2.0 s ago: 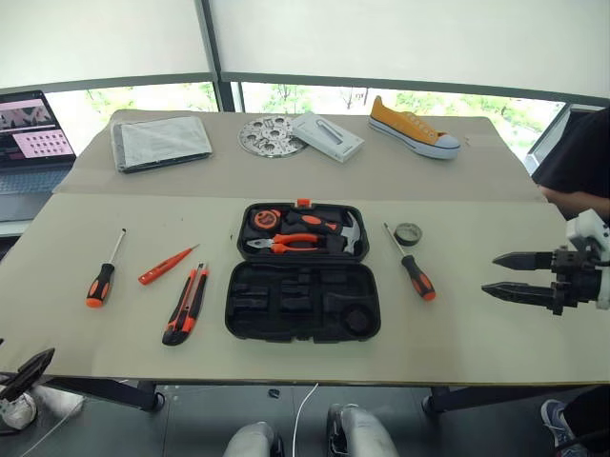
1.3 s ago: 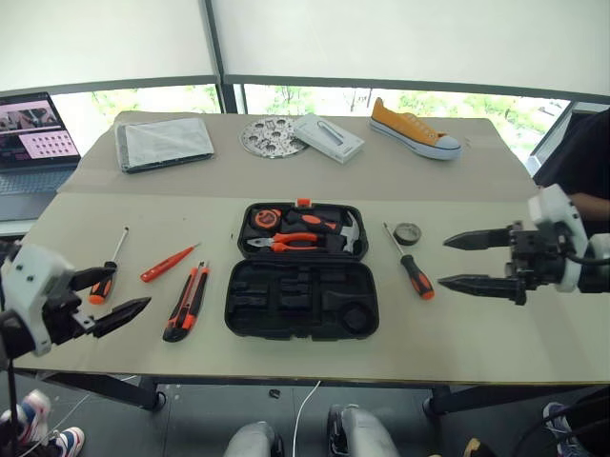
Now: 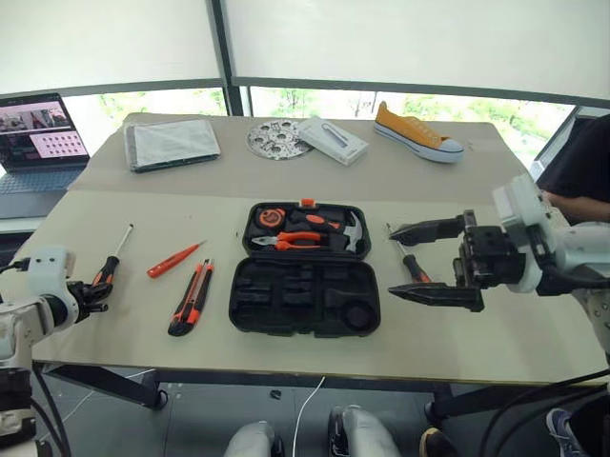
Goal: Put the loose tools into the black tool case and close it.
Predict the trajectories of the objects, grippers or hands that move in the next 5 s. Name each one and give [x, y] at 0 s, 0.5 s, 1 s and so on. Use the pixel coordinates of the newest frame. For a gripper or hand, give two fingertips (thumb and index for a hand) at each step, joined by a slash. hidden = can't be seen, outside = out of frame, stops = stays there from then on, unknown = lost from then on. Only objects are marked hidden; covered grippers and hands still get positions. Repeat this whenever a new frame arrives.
black and orange screwdriver: [111, 266] [193, 194] [275, 253] [294, 260] [293, 266] [289, 277] [292, 276] [292, 274] [292, 273] [292, 270] [294, 265]
left gripper: [98, 285]/[112, 288] [173, 208]/[179, 221] [252, 246]/[251, 260] [270, 249]/[267, 265] [271, 247]/[267, 268] [277, 239]/[272, 271] [278, 267]/[273, 283] [280, 266]/[276, 279] [283, 264]/[278, 275] stops
right gripper: [388, 236]/[387, 290] [402, 247]/[396, 294] [424, 249]/[407, 289] [426, 248]/[405, 289] [421, 244]/[399, 284] [417, 244]/[395, 284] stops

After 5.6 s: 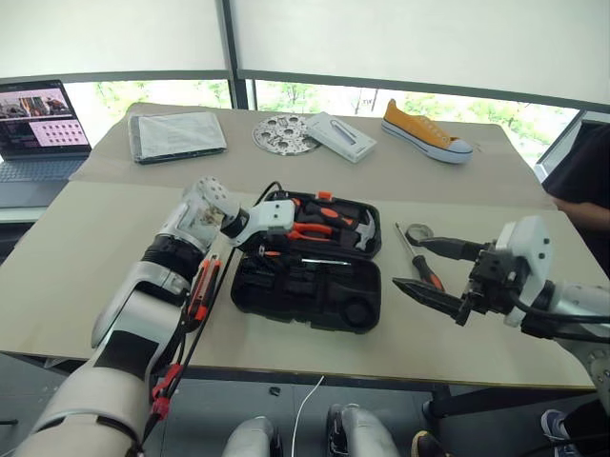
black and orange screwdriver: [422, 267] [422, 266] [421, 266] [423, 267] [425, 267] [423, 265] [421, 264] [410, 261] [370, 265] [330, 269] [319, 273]
left gripper: [289, 259]/[284, 270] [292, 255]/[287, 265] [296, 252]/[293, 260] [298, 254]/[294, 261] [297, 253]/[294, 263] [292, 246]/[289, 268] [286, 240]/[285, 274] [276, 238]/[276, 279] [262, 244]/[263, 287] [248, 250]/[250, 294] [244, 249]/[248, 293]
right gripper: [417, 242]/[392, 280] [416, 245]/[391, 282] [415, 248]/[391, 286] [414, 250]/[389, 288] [415, 253]/[390, 288] [424, 263]/[402, 286] [434, 272]/[414, 284] [432, 275]/[416, 280] [393, 271]/[386, 281] [355, 267]/[355, 282] [350, 251]/[344, 288]

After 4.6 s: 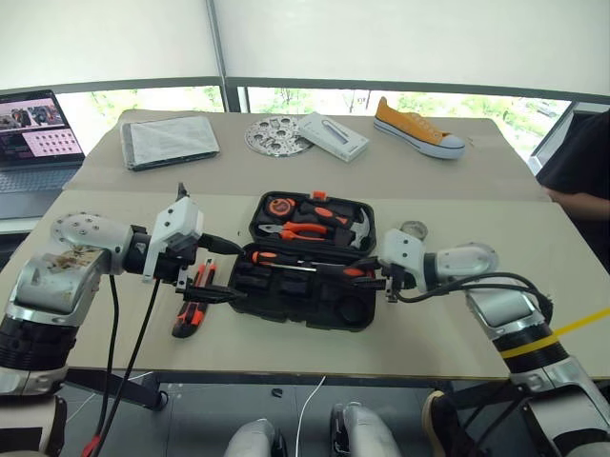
orange voltage tester pen: hidden hidden hidden hidden [172, 262] [176, 260] [205, 260] [241, 260] [276, 261] [288, 272] [290, 274]
left gripper: [245, 251]/[248, 295] [244, 249]/[248, 292] [245, 247]/[250, 290] [239, 247]/[247, 288] [133, 289]/[159, 317] [135, 266]/[159, 292] [177, 256]/[192, 279] [220, 255]/[226, 273] [263, 253]/[261, 267] [275, 263]/[273, 276] [279, 250]/[269, 275]
right gripper: [347, 267]/[349, 282] [343, 254]/[338, 286] [313, 266]/[314, 275] [305, 265]/[307, 274] [330, 243]/[326, 276] [336, 242]/[328, 289] [344, 249]/[333, 296] [354, 256]/[341, 302] [364, 264]/[349, 308] [364, 257]/[346, 301] [364, 257]/[346, 300]

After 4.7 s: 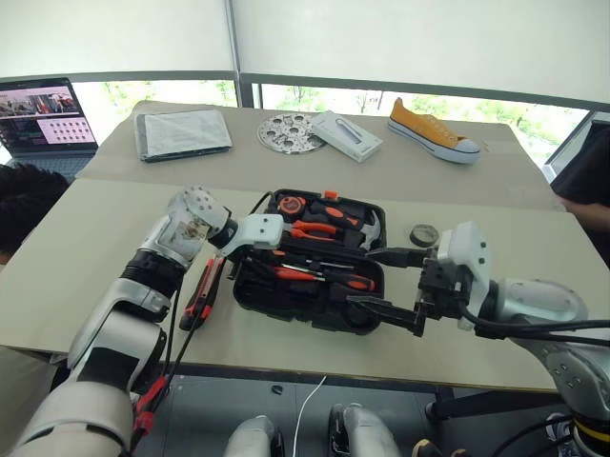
left gripper: [277, 265]/[274, 277] [279, 241]/[266, 273] [290, 259]/[287, 264] [284, 268]/[282, 272] [276, 264]/[274, 268] [284, 268]/[281, 274] [268, 262]/[265, 267] [276, 263]/[273, 268] [284, 264]/[281, 268] [282, 264]/[279, 271] [280, 268]/[278, 274]

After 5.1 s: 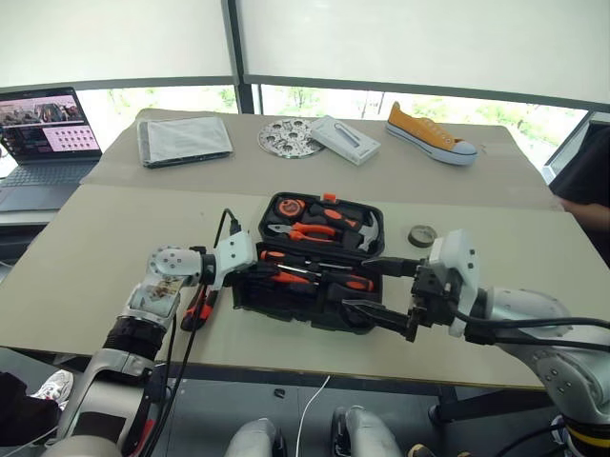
orange and black utility knife: [203, 293] [200, 296] [198, 296] [205, 293] [192, 285] [216, 281] [277, 295] [285, 296] stops
black smartphone: hidden hidden hidden [4, 152] [14, 170] [36, 189] [54, 196] stops
left gripper: [280, 268]/[277, 274] [270, 269]/[267, 275] [150, 280]/[180, 305] [170, 284]/[206, 300] [185, 279]/[212, 289] [209, 273]/[219, 291] [270, 277]/[266, 310] [280, 266]/[271, 305] [273, 263]/[259, 293] [260, 267]/[252, 284] [251, 270]/[247, 277]
right gripper: [361, 263]/[341, 302] [355, 260]/[336, 301] [332, 266]/[321, 309] [324, 277]/[321, 326] [335, 281]/[327, 331] [347, 285]/[338, 334] [353, 287]/[342, 337] stops
human hand on the left: outside [1, 163]/[7, 169] outside [2, 143]/[22, 145] [9, 155]/[35, 165] [19, 164]/[49, 182] outside outside outside outside outside
human hand on the right: outside outside outside outside outside [26, 195]/[51, 199] [44, 194]/[64, 194] [48, 192]/[69, 189] [38, 186]/[59, 181] [20, 177]/[36, 173] [6, 170]/[18, 168]

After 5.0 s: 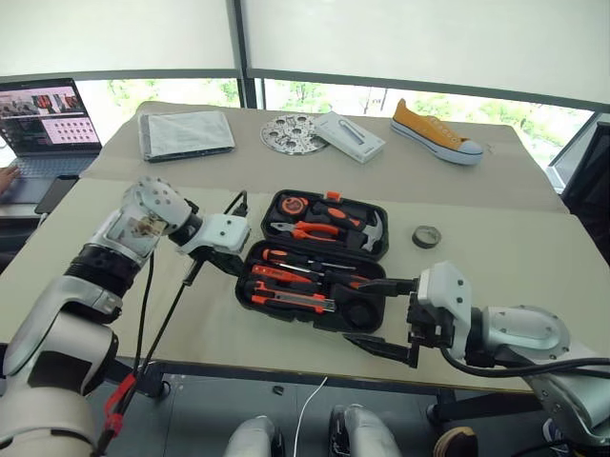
black tape roll: [426, 237] [424, 236] [426, 238] [429, 238] [426, 237] [422, 235] [423, 235] [413, 246] [368, 294] [364, 309] [361, 314]
left gripper: [251, 270]/[247, 277] [285, 291]/[281, 297] [289, 296]/[285, 302] [291, 285]/[287, 290] [290, 288]/[286, 294] [270, 236]/[266, 280] [266, 235]/[267, 281] [270, 246]/[272, 292] [277, 265]/[268, 315] [276, 265]/[268, 315] [266, 261]/[255, 307]
right gripper: [356, 287]/[342, 335] [357, 287]/[342, 335] [356, 288]/[341, 335] [356, 288]/[341, 336] [364, 287]/[348, 333] [433, 231]/[411, 263] [420, 229]/[404, 249] [412, 242]/[401, 254] [365, 298]/[353, 312] [363, 312]/[351, 327] [364, 288]/[358, 329]

